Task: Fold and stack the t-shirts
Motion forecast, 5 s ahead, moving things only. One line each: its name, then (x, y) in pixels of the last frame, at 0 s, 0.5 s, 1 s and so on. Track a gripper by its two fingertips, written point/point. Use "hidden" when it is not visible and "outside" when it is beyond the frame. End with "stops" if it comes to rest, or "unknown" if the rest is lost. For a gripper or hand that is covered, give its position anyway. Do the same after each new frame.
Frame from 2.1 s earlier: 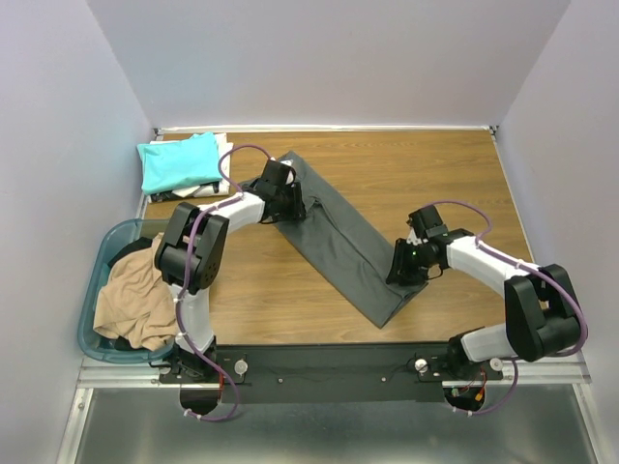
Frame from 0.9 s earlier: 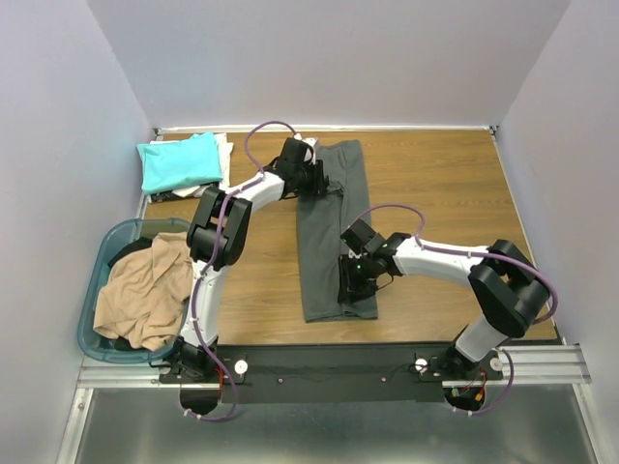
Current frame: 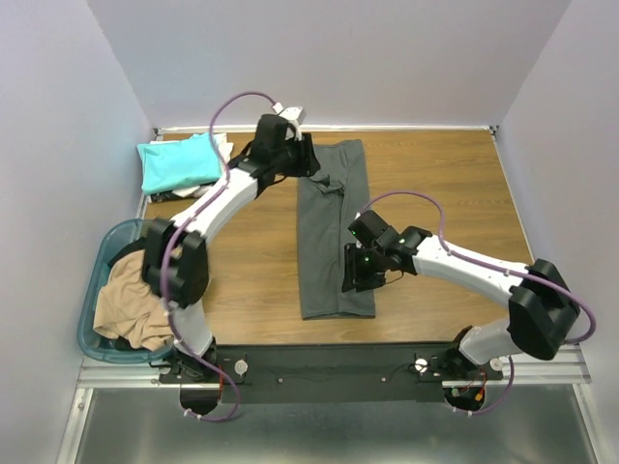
dark grey t-shirt: (335, 231) (335, 231) (335, 231) (335, 231) (335, 231) (334, 231) (333, 226) (331, 213) (331, 204) (332, 198) (333, 195)
robot's left gripper: (306, 167)/(319, 168) (287, 275)/(302, 275) (293, 299)/(308, 299) (295, 310)/(309, 310) (309, 316)/(312, 316) (306, 318)/(306, 318) (308, 300)/(308, 300) (300, 262)/(300, 262) (303, 224)/(303, 224) (301, 205)/(301, 205) (293, 202)/(306, 200)
robot's right gripper: (344, 290)/(356, 290) (364, 309)/(378, 310) (368, 311)/(380, 312) (370, 311)/(376, 311) (371, 311)/(373, 311) (373, 313)/(373, 313) (367, 294)/(367, 294) (363, 263)/(363, 263) (368, 225)/(368, 225) (365, 203)/(365, 203) (355, 193)/(371, 193)

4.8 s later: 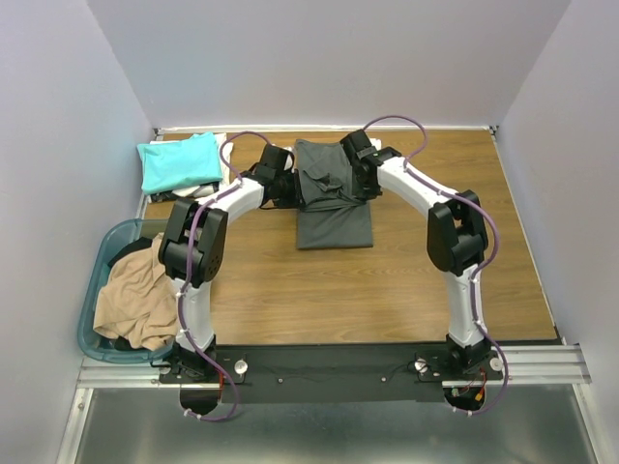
dark grey t-shirt: (333, 195) (333, 195) (334, 195) (334, 194) (331, 193) (328, 197) (325, 203) stops
robot's left gripper: (298, 205)/(304, 204) (291, 209)/(304, 207) (306, 239)/(318, 238) (308, 240)/(320, 239) (307, 242)/(319, 242) (305, 247)/(317, 247) (298, 253)/(311, 253) (292, 254)/(308, 253) (286, 259)/(303, 258) (291, 260)/(304, 258) (298, 262)/(298, 262)
robot's right gripper: (363, 198)/(365, 198) (349, 193)/(366, 193) (335, 213)/(350, 213) (333, 214)/(348, 214) (331, 189)/(347, 190) (343, 170)/(359, 172) (361, 215)/(379, 217) (359, 239)/(376, 242) (357, 247)/(370, 250) (360, 251)/(365, 253) (363, 253)/(363, 253)

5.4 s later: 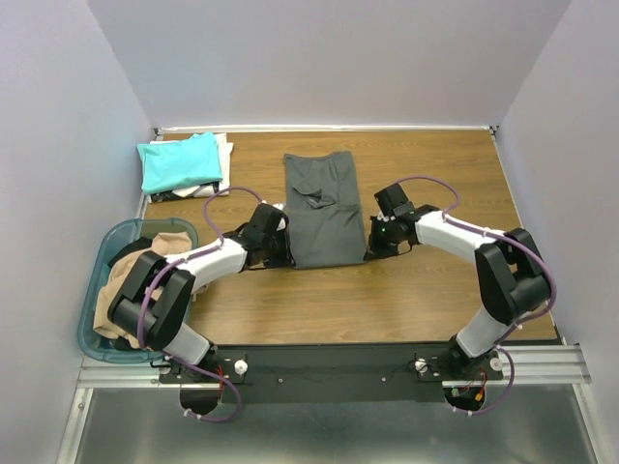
dark grey t-shirt: (325, 211) (334, 225) (336, 248) (335, 259) (336, 255) (338, 250) (341, 244) (341, 241) stops
robot's left gripper: (294, 263)/(294, 263) (295, 265)/(295, 265) (295, 286)/(295, 286) (292, 282)/(292, 282) (296, 257)/(296, 257) (294, 238)/(294, 238) (301, 223)/(301, 223) (299, 218)/(299, 218) (298, 222)/(299, 222) (278, 211)/(296, 207) (283, 237)/(300, 234)
robot's right gripper: (366, 258)/(366, 258) (376, 271)/(376, 271) (376, 300)/(376, 300) (379, 285)/(379, 285) (384, 263)/(384, 263) (381, 239)/(381, 239) (384, 218)/(384, 218) (377, 209)/(377, 209) (375, 210)/(375, 210) (362, 187)/(381, 189) (348, 227)/(366, 227)

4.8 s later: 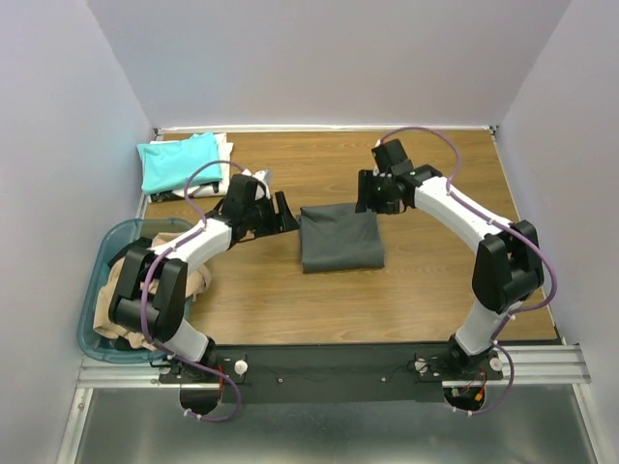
dark grey t-shirt: (340, 238) (340, 238) (341, 240) (341, 240) (341, 240) (342, 239) (316, 219) (285, 199) (258, 181) (240, 168) (226, 152)
robot's left gripper: (281, 229)/(299, 226) (287, 239)/(304, 236) (294, 245)/(308, 242) (301, 240)/(314, 237) (305, 239)/(317, 235) (313, 242)/(313, 242) (290, 210)/(290, 210) (261, 191)/(261, 191) (234, 158)/(234, 158) (220, 147)/(220, 147) (205, 125)/(205, 125)
robot's right gripper: (356, 211)/(375, 212) (340, 245)/(358, 245) (340, 258)/(358, 257) (340, 258)/(358, 257) (340, 258)/(358, 257) (340, 258)/(358, 257) (343, 258)/(362, 257) (347, 261)/(366, 260) (348, 261)/(366, 260) stops

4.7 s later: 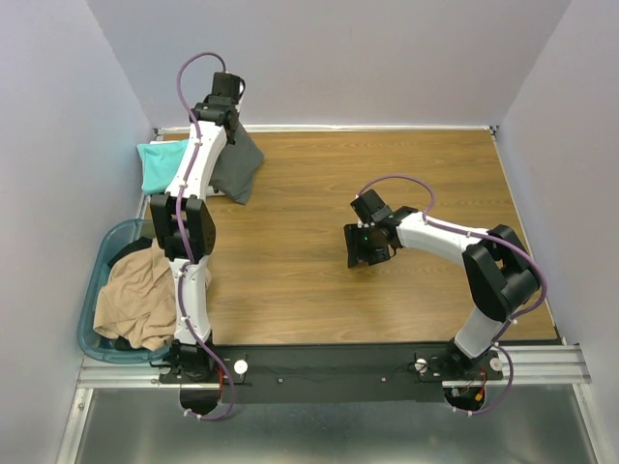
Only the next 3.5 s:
dark grey t-shirt: (233, 162) (221, 145) (209, 137) (203, 133) (196, 143) (190, 151) (185, 156) (184, 158)
robot's left gripper: (213, 141)/(213, 141) (203, 124)/(203, 124) (189, 121)/(189, 121) (180, 116)/(180, 116) (175, 134)/(175, 134) (159, 148)/(160, 148) (139, 161)/(164, 154) (173, 178)/(202, 171)
robot's right gripper: (349, 265)/(368, 264) (349, 266)/(367, 264) (349, 267)/(367, 265) (348, 267)/(367, 266) (349, 268)/(367, 266) (349, 268)/(367, 266) (353, 257)/(372, 256) (369, 242)/(390, 242)

